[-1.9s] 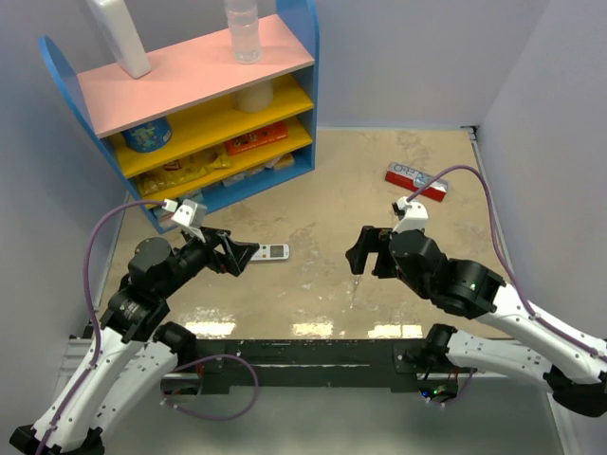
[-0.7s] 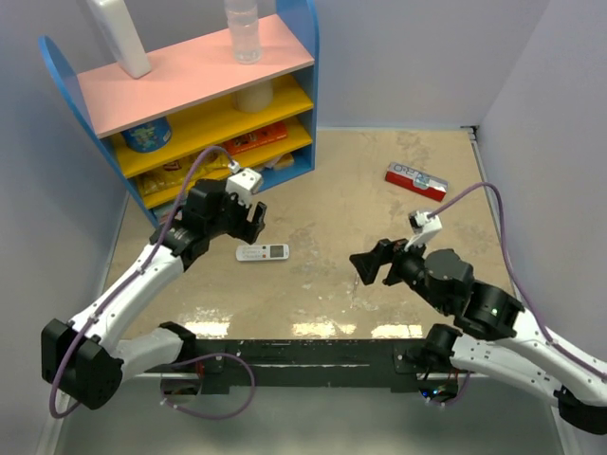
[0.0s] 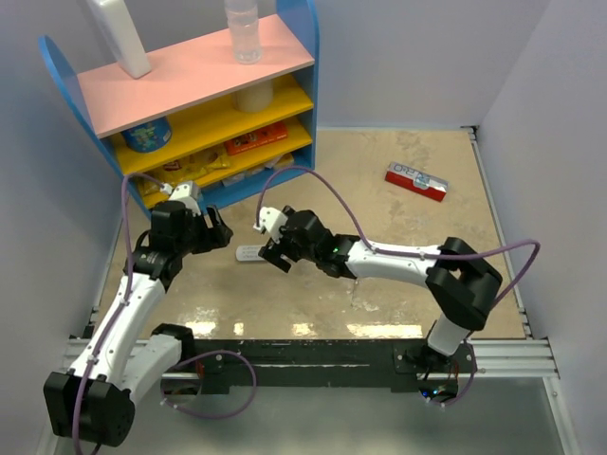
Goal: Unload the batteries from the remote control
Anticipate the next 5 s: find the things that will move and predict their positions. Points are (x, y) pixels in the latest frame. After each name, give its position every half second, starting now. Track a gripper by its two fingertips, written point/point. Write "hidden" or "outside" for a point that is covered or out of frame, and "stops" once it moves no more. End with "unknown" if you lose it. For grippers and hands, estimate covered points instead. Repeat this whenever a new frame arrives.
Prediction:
white remote control: (263, 252) (263, 252) (263, 252) (262, 251) (261, 250) (276, 279) (282, 285) (284, 276) (287, 268) stops
white battery cover: hidden hidden hidden hidden hidden (263, 276) (268, 282) (271, 273) (273, 265) stops
robot's left gripper: (207, 236)/(230, 232) (210, 242)/(231, 236) (209, 244)/(229, 238) (208, 246)/(227, 239) (206, 246)/(226, 239) (208, 245)/(227, 239) (214, 245)/(234, 241) (218, 246)/(237, 243) (218, 248)/(238, 244) (223, 250)/(242, 247) (227, 250)/(246, 248)
robot's right gripper: (272, 255)/(287, 227) (261, 263)/(264, 236) (267, 260)/(268, 240) (267, 255)/(267, 240) (264, 256)/(265, 246) (278, 285)/(281, 279) (285, 289)/(290, 280) (289, 273)/(292, 268) (291, 269)/(295, 262) (299, 241)/(307, 235) (286, 260)/(296, 257)

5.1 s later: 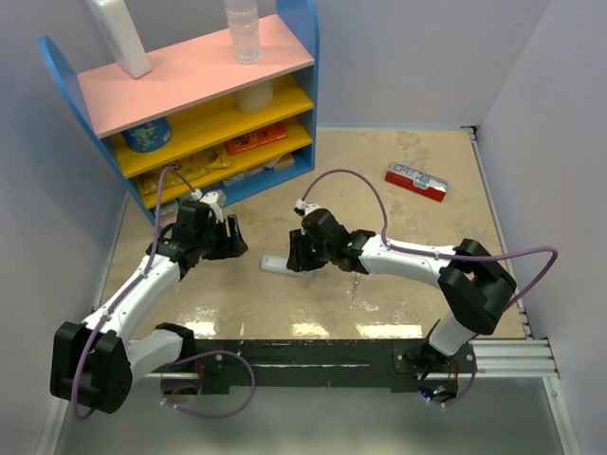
robot's left gripper: (227, 249)/(246, 247) (229, 248)/(247, 246) (227, 248)/(246, 246) (227, 248)/(246, 246) (218, 247)/(237, 243) stops
robot's right gripper: (288, 265)/(298, 263) (295, 272)/(304, 270) (293, 269)/(303, 268) (289, 273)/(299, 272) (285, 256)/(297, 253) (273, 263)/(285, 254) (267, 270)/(279, 259) stops

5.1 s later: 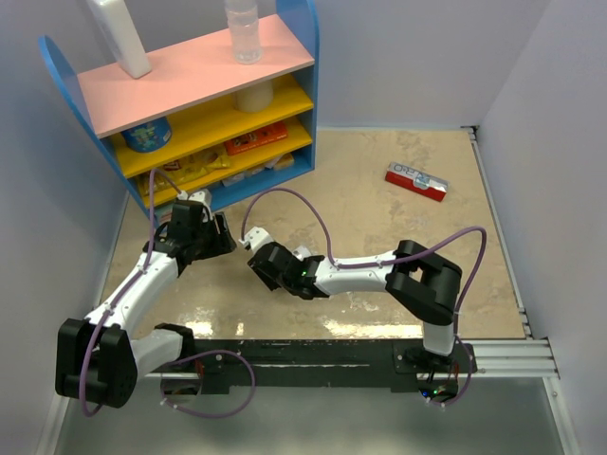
thin clear screwdriver: (356, 282) (356, 282) (356, 282) (356, 282) (356, 282) (356, 282) (356, 282) (356, 282) (356, 281) (339, 262) (316, 257)
robot's left gripper: (216, 249)/(234, 244) (216, 249)/(234, 245) (216, 249)/(234, 245) (216, 249)/(234, 245) (216, 250)/(234, 245) (217, 250)/(235, 246) (229, 241)/(247, 241) (233, 242)/(251, 243) (238, 243)/(254, 244) (261, 245)/(272, 249) (292, 254)/(295, 265)
robot's right gripper: (267, 272)/(276, 263) (268, 271)/(277, 262) (269, 271)/(277, 264) (272, 268)/(280, 261) (283, 267)/(291, 260) (315, 278)/(326, 272) (357, 250)/(370, 250) (357, 256)/(369, 256) (356, 260)/(363, 260) (336, 229)/(337, 229) (299, 228)/(300, 228)

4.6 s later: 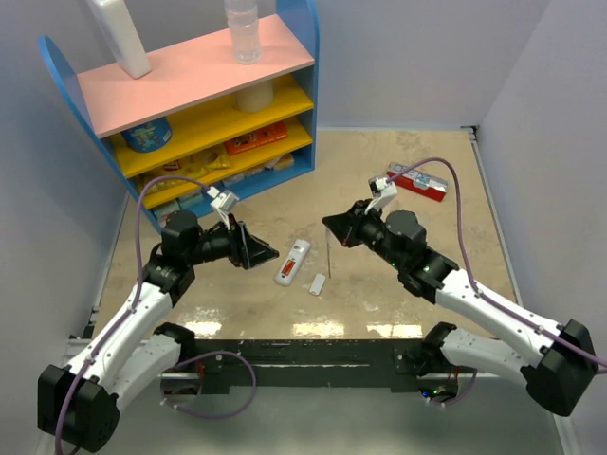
thin clear screwdriver: (328, 252) (311, 259) (302, 263) (299, 275) (297, 285) (303, 277) (313, 259) (319, 246) (317, 244) (310, 249) hidden
robot's left gripper: (269, 246)/(278, 252) (297, 257)/(299, 268) (308, 265)/(309, 268) (306, 278)/(306, 278) (302, 293)/(302, 293) (303, 281)/(303, 294) (274, 245)/(282, 246) (267, 269)/(271, 269) (279, 275)/(282, 275) (271, 266)/(276, 266) (271, 263)/(276, 262)
robot's right gripper: (325, 219)/(326, 219) (297, 229)/(298, 228) (297, 228)/(298, 228) (302, 239)/(315, 222) (295, 272)/(301, 252) (300, 269)/(301, 265) (318, 245)/(321, 243) (323, 234)/(326, 234) (323, 234)/(327, 234) (316, 241)/(319, 241) (301, 244)/(305, 244)

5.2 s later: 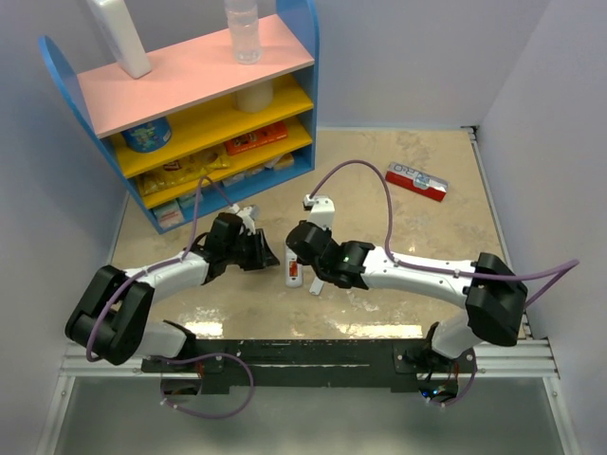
robot's left gripper: (273, 262)/(278, 261) (275, 266)/(280, 266) (275, 267)/(280, 266) (277, 271)/(281, 270) (278, 271)/(283, 270) (282, 269)/(286, 268) (284, 268)/(285, 268) (282, 270)/(283, 270) (283, 270)/(283, 270) (282, 267)/(283, 267) (281, 258)/(284, 258)
robot's right gripper: (301, 243)/(305, 243) (293, 245)/(297, 245) (296, 249)/(300, 250) (297, 250)/(301, 250) (299, 252)/(303, 253) (302, 246)/(306, 246) (291, 247)/(295, 248) (293, 248)/(297, 249) (300, 254)/(303, 255) (307, 254)/(311, 255) (307, 253)/(311, 254)

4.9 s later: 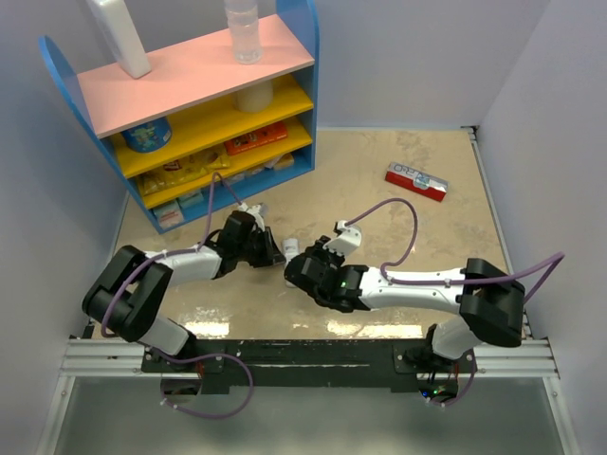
white remote control: (293, 263) (293, 263) (292, 263) (292, 263) (292, 263) (292, 263) (293, 264) (298, 268) (301, 272) stops
robot's left gripper: (282, 259)/(284, 258) (280, 253)/(283, 252) (281, 250)/(284, 250) (280, 261)/(282, 261) (281, 264)/(283, 263) (281, 263)/(284, 263) (281, 263)/(284, 263) (286, 266)/(288, 265) (285, 276)/(287, 276) (287, 281)/(289, 281) (288, 287)/(290, 286)
robot's right gripper: (308, 253)/(311, 254) (312, 251)/(315, 252) (317, 248)/(320, 250) (317, 247)/(320, 248) (318, 241)/(321, 243) (316, 238)/(318, 239) (310, 231)/(313, 233) (313, 235)/(315, 236) (316, 241)/(318, 242) (316, 236)/(319, 237) (328, 234)/(332, 235)

